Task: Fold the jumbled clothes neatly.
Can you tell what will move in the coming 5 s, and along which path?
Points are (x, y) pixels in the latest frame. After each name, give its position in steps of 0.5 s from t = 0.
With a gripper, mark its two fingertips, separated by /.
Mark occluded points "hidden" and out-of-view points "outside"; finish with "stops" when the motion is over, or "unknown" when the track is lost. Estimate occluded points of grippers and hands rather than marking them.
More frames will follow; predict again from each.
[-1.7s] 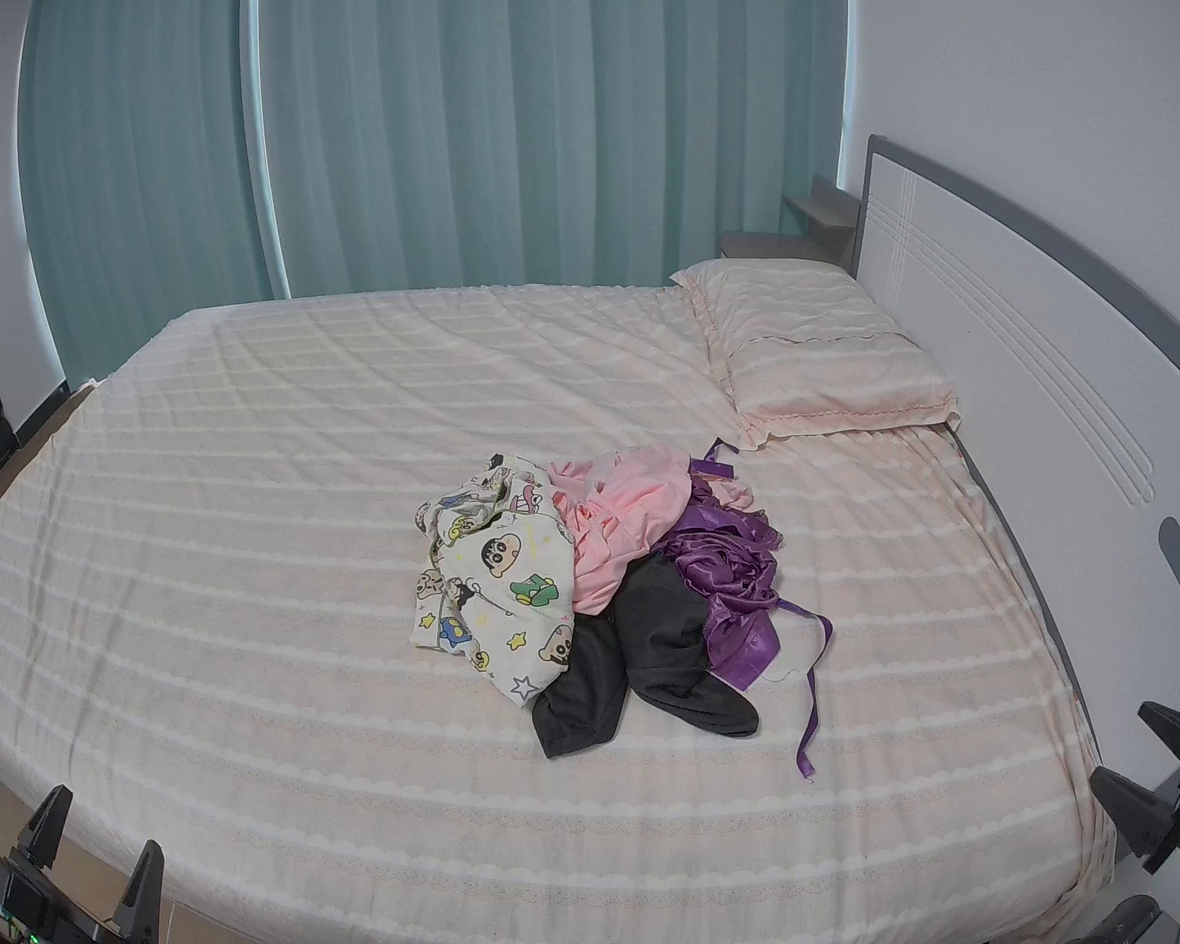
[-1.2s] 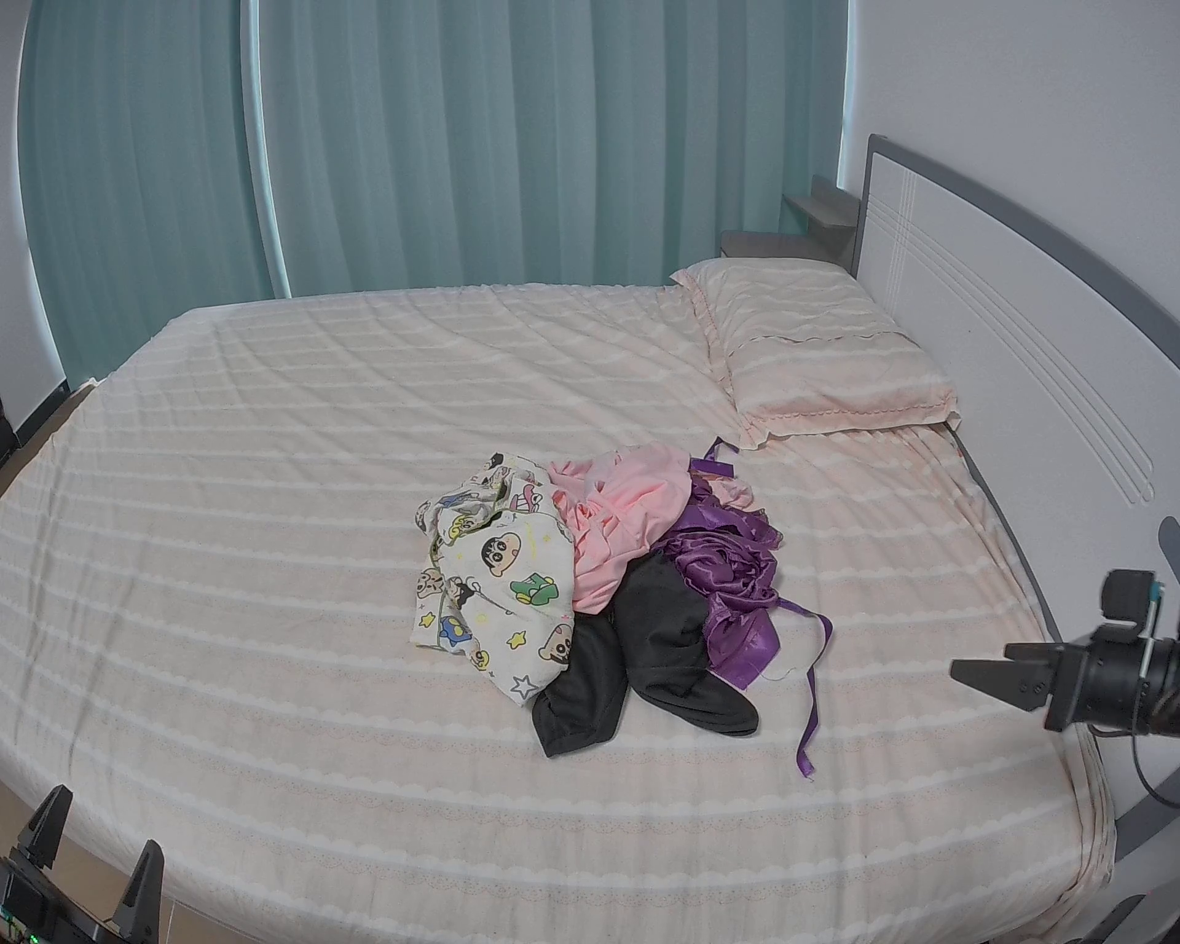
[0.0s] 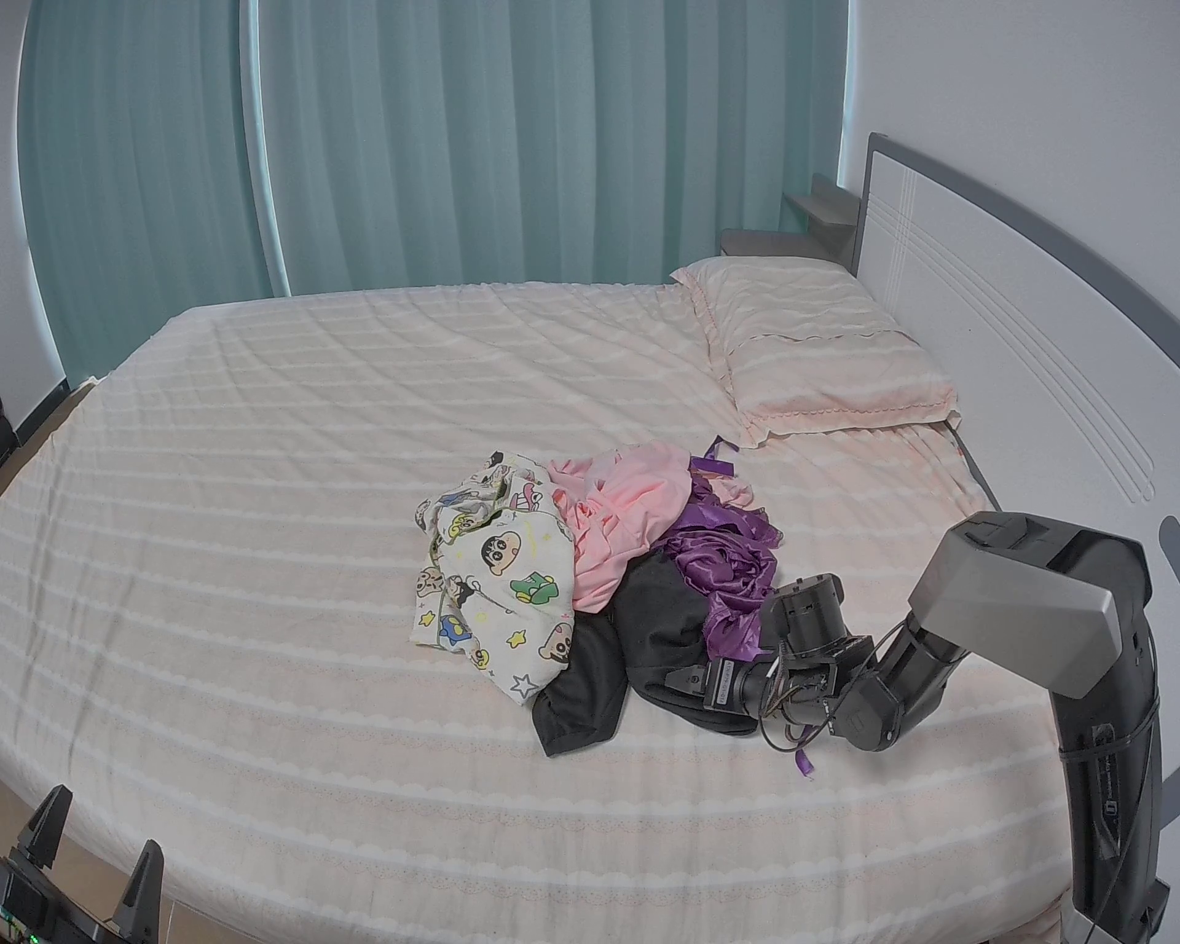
black T-shirt: (638, 660) (644, 659) (657, 666) (677, 682) (689, 694) (693, 701) stops
robot's left gripper: (66, 789)/(152, 842) (66, 789)/(152, 842) (66, 789)/(152, 842) (66, 789)/(152, 842) (70, 787)/(165, 854) (69, 784)/(163, 853) (51, 724)/(125, 821) (228, 800)/(302, 886) (342, 793)/(414, 807) (451, 730)/(538, 713) (517, 725)/(601, 712)
robot's right gripper: (672, 677)/(741, 692) (694, 694)/(699, 695) (743, 710)/(748, 711) (794, 712)/(797, 714) (835, 719)/(837, 722) (839, 715)/(841, 717) (832, 724)/(835, 726) (828, 731)/(831, 733) (833, 724)/(835, 725) stops

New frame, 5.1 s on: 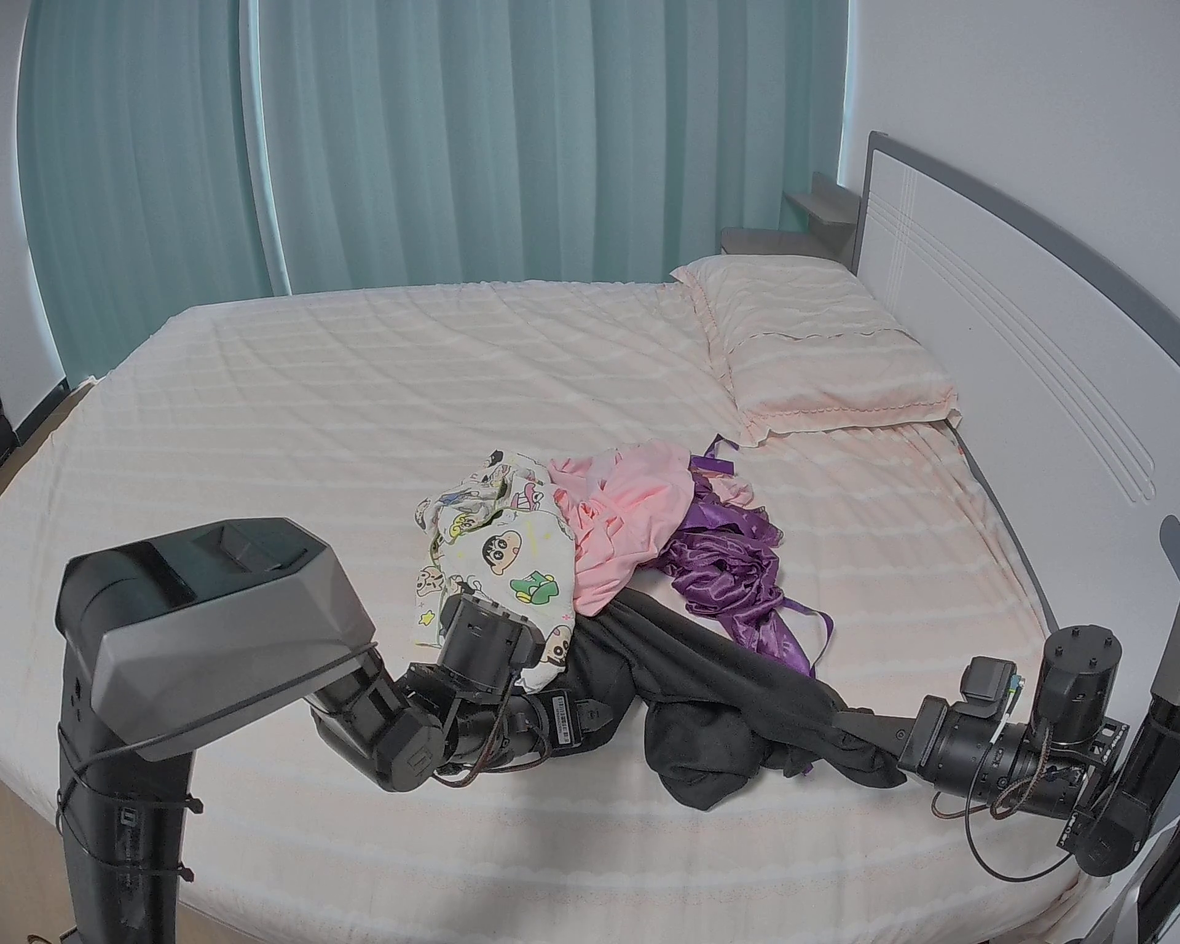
black T-shirt: (693, 702) (693, 702) (695, 693) (698, 673) (701, 642) (688, 688) (678, 692) (670, 677) (671, 670) (676, 668) (681, 673)
robot's left gripper: (520, 725)/(604, 712) (540, 713)/(606, 702) (547, 696)/(553, 693) (505, 575)/(512, 572) (464, 526)/(471, 521) (462, 605)/(468, 601) (461, 641)/(467, 637) (462, 640)/(468, 636) (462, 638)/(467, 634) (461, 637)/(467, 632) (455, 625)/(460, 620)
robot's right gripper: (839, 717)/(842, 719) (838, 720)/(841, 722) (839, 718)/(841, 720) (857, 513)/(858, 516) (903, 423)/(903, 427) (870, 530)/(870, 533) (864, 556)/(865, 558) (856, 566)/(858, 569) (854, 570)/(855, 572) (854, 568)/(855, 570) (861, 558)/(862, 560)

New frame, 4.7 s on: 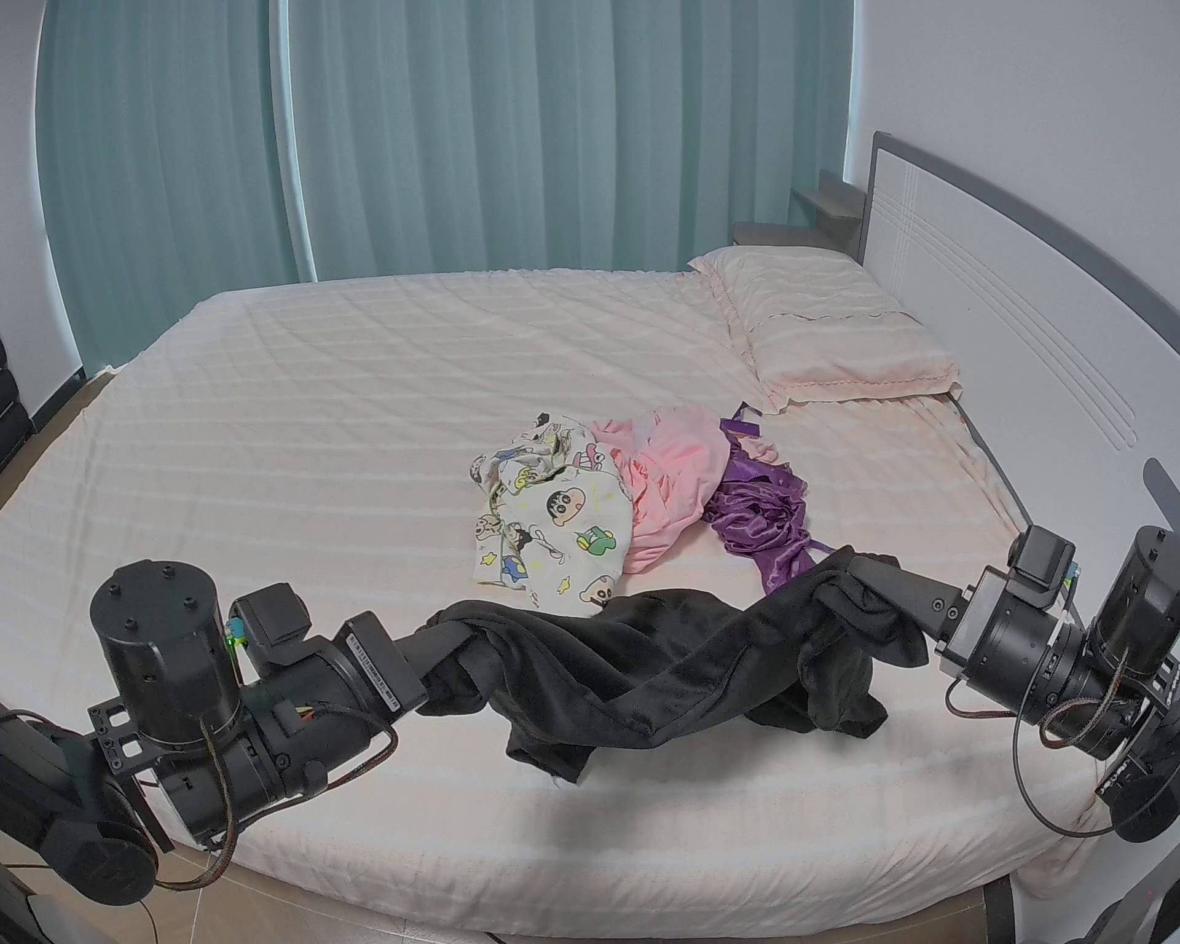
black T-shirt: (678, 667) (682, 676) (686, 685) (690, 693) (690, 691) (687, 690) (688, 686) (691, 680) (702, 663) (738, 619) (739, 626)
robot's left gripper: (460, 633)/(465, 628) (451, 622)/(456, 617) (445, 613)/(450, 608) (442, 610)/(448, 605) (437, 606)/(442, 601) (432, 599)/(437, 594) (434, 603)/(439, 598) (439, 611)/(444, 607) (441, 606)/(446, 601) (403, 514)/(407, 508) (472, 504)/(478, 497)
robot's right gripper: (857, 563)/(858, 566) (866, 552)/(867, 554) (873, 543)/(873, 546) (873, 544)/(874, 547) (873, 544)/(874, 547) (877, 540)/(878, 543) (879, 543)/(879, 546) (891, 552)/(891, 554) (961, 539)/(958, 540) (1105, 253)/(1100, 259) (985, 249)/(985, 254)

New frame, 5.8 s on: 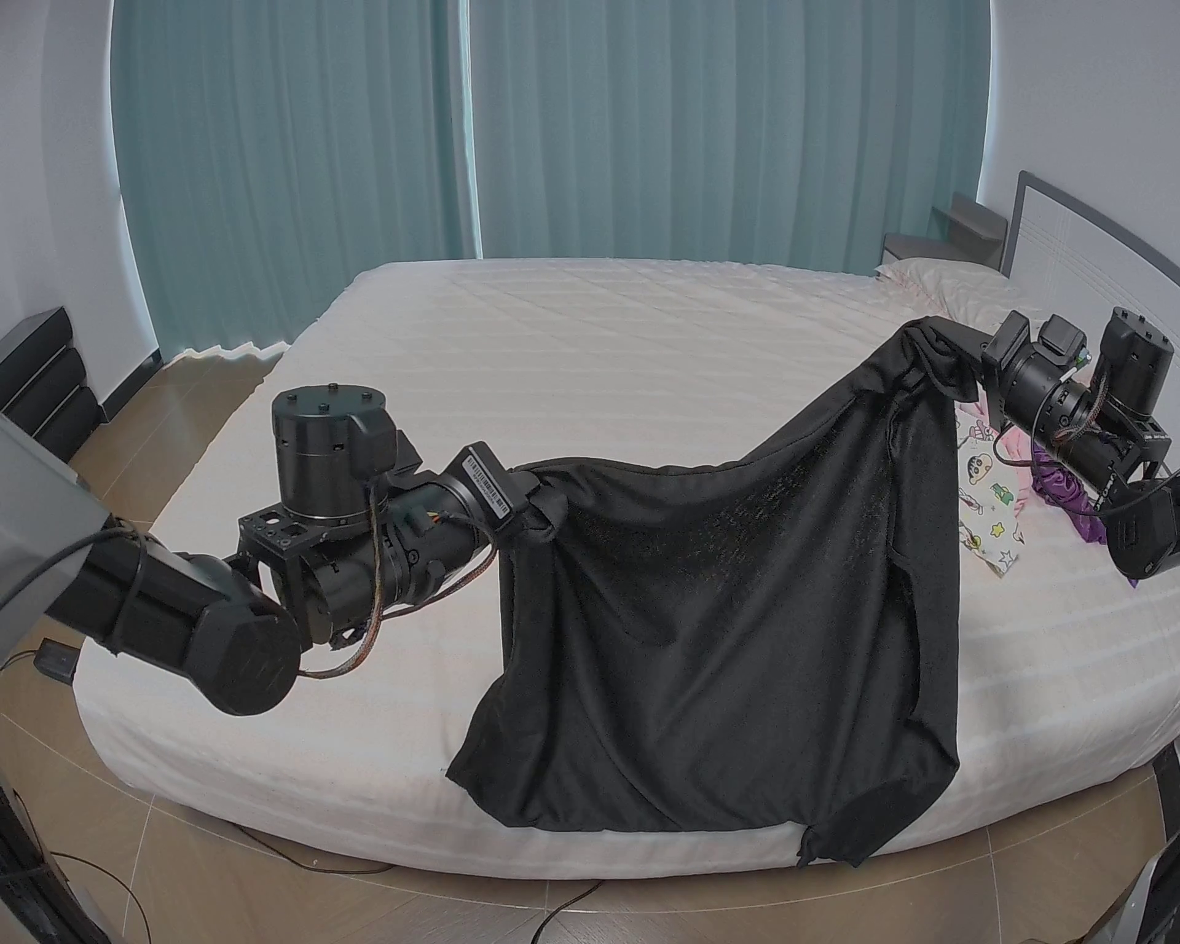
black T-shirt: (741, 636) (737, 682) (731, 725) (718, 749) (711, 749) (708, 749) (708, 749) (693, 748) (667, 746) (641, 745) (636, 745)
robot's left gripper: (526, 487)/(531, 482) (540, 497)/(545, 492) (550, 543)/(556, 539) (511, 590)/(569, 532) (430, 570)/(488, 519) (388, 598)/(445, 545) (407, 687)/(462, 623) (426, 715)/(478, 646) (438, 732)/(493, 665) (442, 753)/(497, 687) (447, 754)/(499, 688)
robot's right gripper: (932, 323)/(933, 328) (899, 371)/(901, 375) (870, 429)/(872, 433) (836, 449)/(869, 502) (889, 472)/(925, 523) (904, 509)/(940, 561) (912, 594)/(950, 641) (895, 627)/(937, 666) (892, 642)/(944, 670) (809, 699)/(880, 698) (777, 697)/(853, 677)

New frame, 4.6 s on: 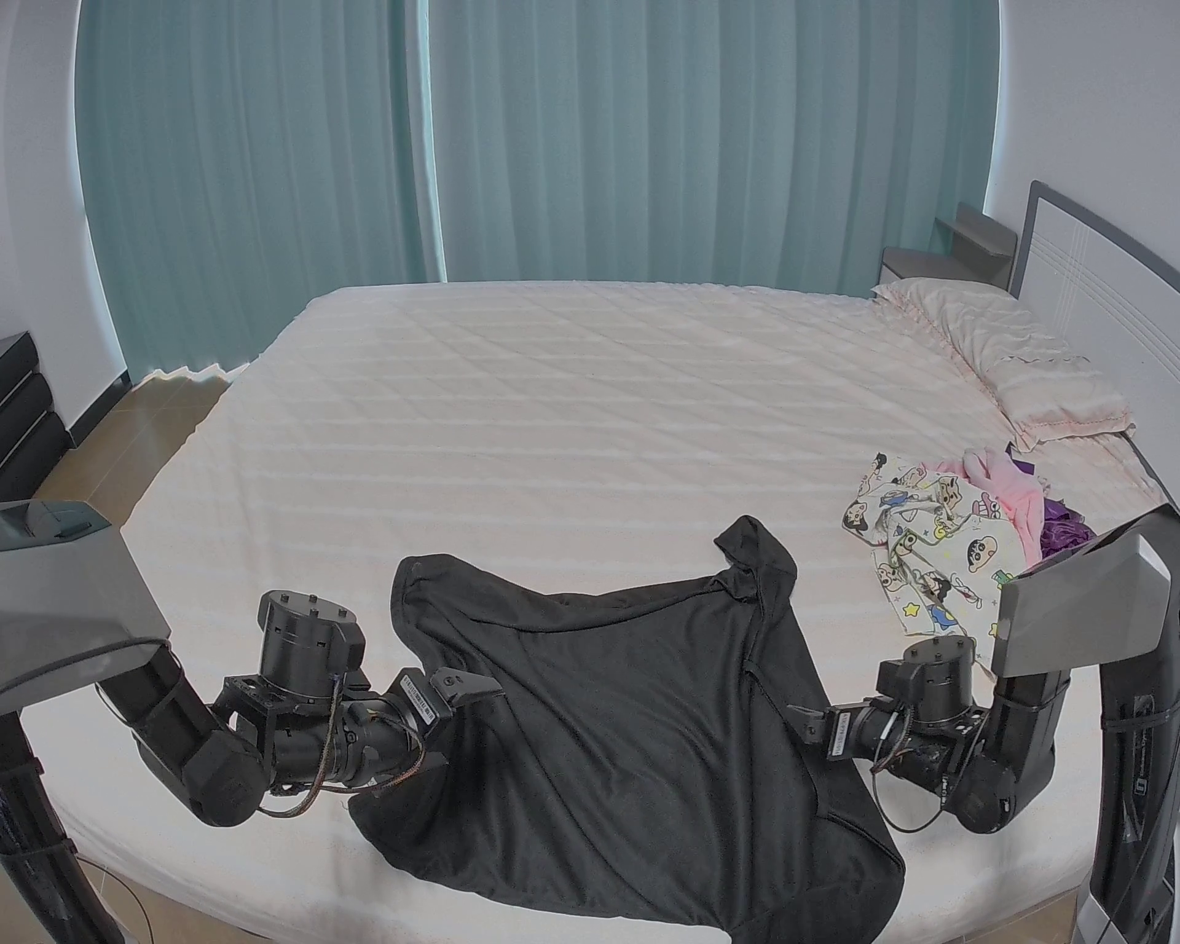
black T-shirt: (636, 745) (636, 745) (636, 745) (645, 743) (647, 743) (647, 743) (647, 743) (659, 736) (669, 730) stops
robot's left gripper: (442, 756)/(497, 689) (447, 756)/(499, 690) (448, 756)/(497, 690) (439, 760)/(495, 713) (439, 775)/(496, 730) (437, 777)/(494, 732) (437, 776)/(495, 735) (437, 778)/(496, 738) (437, 780)/(496, 739) (421, 770)/(483, 732) (375, 743)/(442, 712)
robot's right gripper: (793, 707)/(866, 701) (777, 696)/(853, 675) (800, 686)/(874, 668) (872, 652)/(940, 652) (908, 637)/(967, 648) (811, 649)/(880, 639) (817, 633)/(838, 629) (890, 595)/(894, 595) (870, 584)/(923, 601) (886, 574)/(938, 602) (905, 611)/(957, 642)

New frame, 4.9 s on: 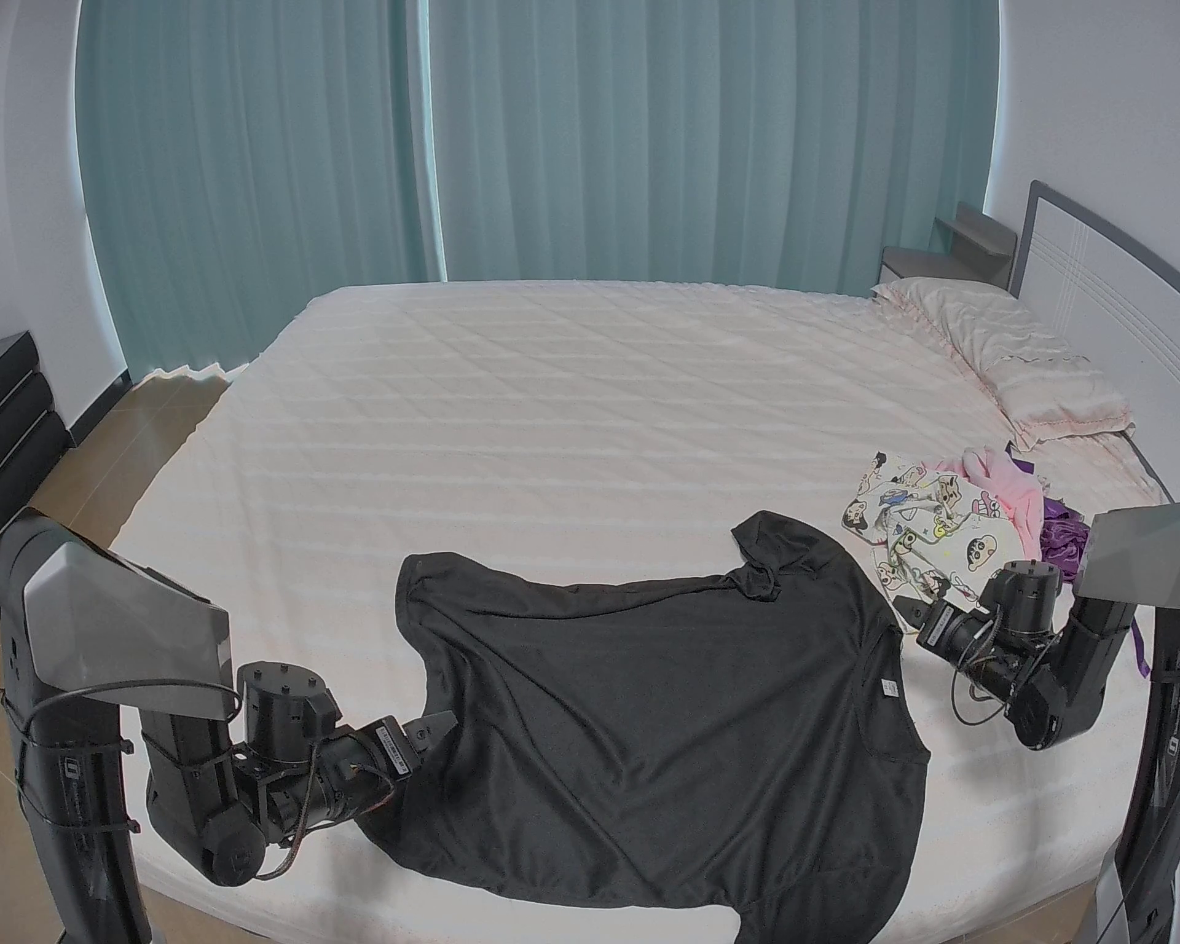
black T-shirt: (669, 730) (667, 704) (664, 679) (661, 676) (658, 674) (655, 673) (651, 674) (648, 672) (645, 666) (642, 660) (640, 656)
robot's left gripper: (383, 749)/(451, 719) (371, 770)/(440, 742) (365, 782)/(433, 750) (363, 747)/(425, 709) (377, 739)/(388, 731) (354, 775)/(358, 774) (335, 797)/(340, 797) (335, 791)/(340, 790) (338, 791)/(343, 790) (342, 788)/(347, 788) (348, 791)/(353, 789)
robot's right gripper: (900, 599)/(952, 629) (915, 686)/(957, 725) (923, 693)/(965, 732) (924, 691)/(966, 730) (922, 691)/(965, 730) (922, 692)/(965, 731) (910, 711)/(957, 743) (854, 729)/(907, 750) (859, 712)/(877, 720) (873, 650)/(877, 651) (848, 621)/(897, 643)

